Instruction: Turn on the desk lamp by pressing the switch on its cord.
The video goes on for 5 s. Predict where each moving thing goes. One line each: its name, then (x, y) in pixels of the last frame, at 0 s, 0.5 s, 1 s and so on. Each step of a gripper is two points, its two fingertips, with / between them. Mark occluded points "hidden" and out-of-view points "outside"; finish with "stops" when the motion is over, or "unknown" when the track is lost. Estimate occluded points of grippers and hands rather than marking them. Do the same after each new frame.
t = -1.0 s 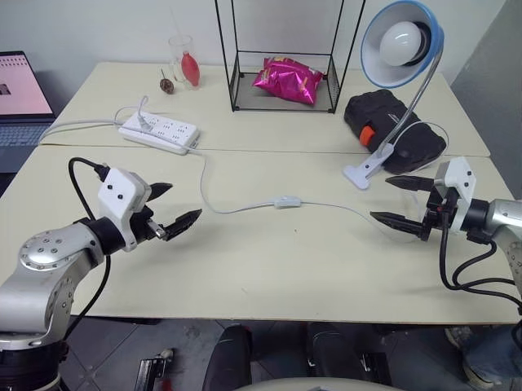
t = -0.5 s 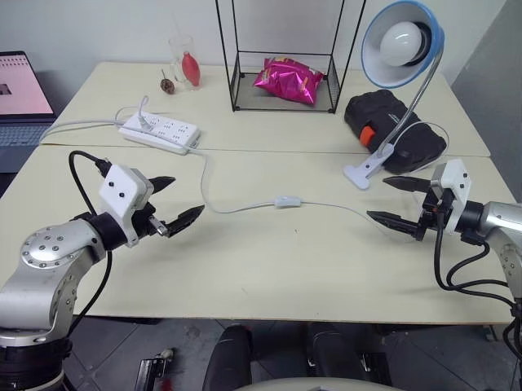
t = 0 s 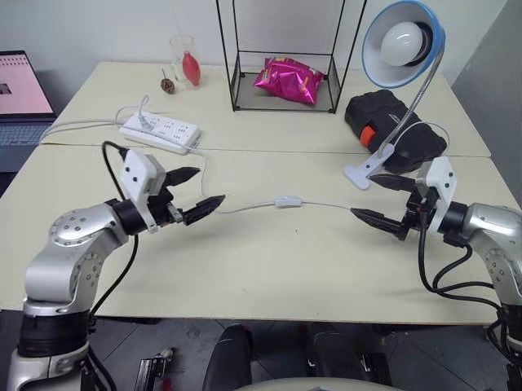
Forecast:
white inline cord switch: (287, 202) (287, 202) (288, 203) (290, 205) (291, 206) (292, 197) (294, 188) (297, 183) (299, 181) (301, 178) (301, 177)
left gripper: (225, 195)/(201, 169) (275, 202)/(262, 183) (282, 207)/(272, 191) (287, 211)/(279, 198) (288, 213)/(282, 201) (292, 205)/(284, 193) (295, 196)/(286, 185) (299, 191)/(289, 180) stops
right gripper: (350, 209)/(369, 177) (337, 214)/(360, 187) (336, 216)/(361, 188) (337, 217)/(363, 189) (333, 219)/(359, 196) (316, 199)/(332, 185) (299, 179)/(306, 174) (291, 171)/(294, 171) stops

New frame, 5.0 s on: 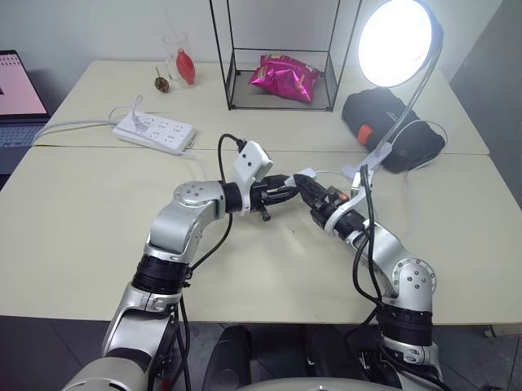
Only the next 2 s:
white inline cord switch: (301, 177) (285, 187) (284, 201) stops
left gripper: (299, 190)/(290, 178) (285, 196)/(277, 184) (284, 211)/(276, 195) (278, 206)/(264, 179) (267, 194)/(248, 163)
right gripper: (293, 174)/(296, 174) (297, 213)/(319, 203) (316, 235)/(333, 201) (335, 231)/(349, 194) (348, 225)/(361, 187)

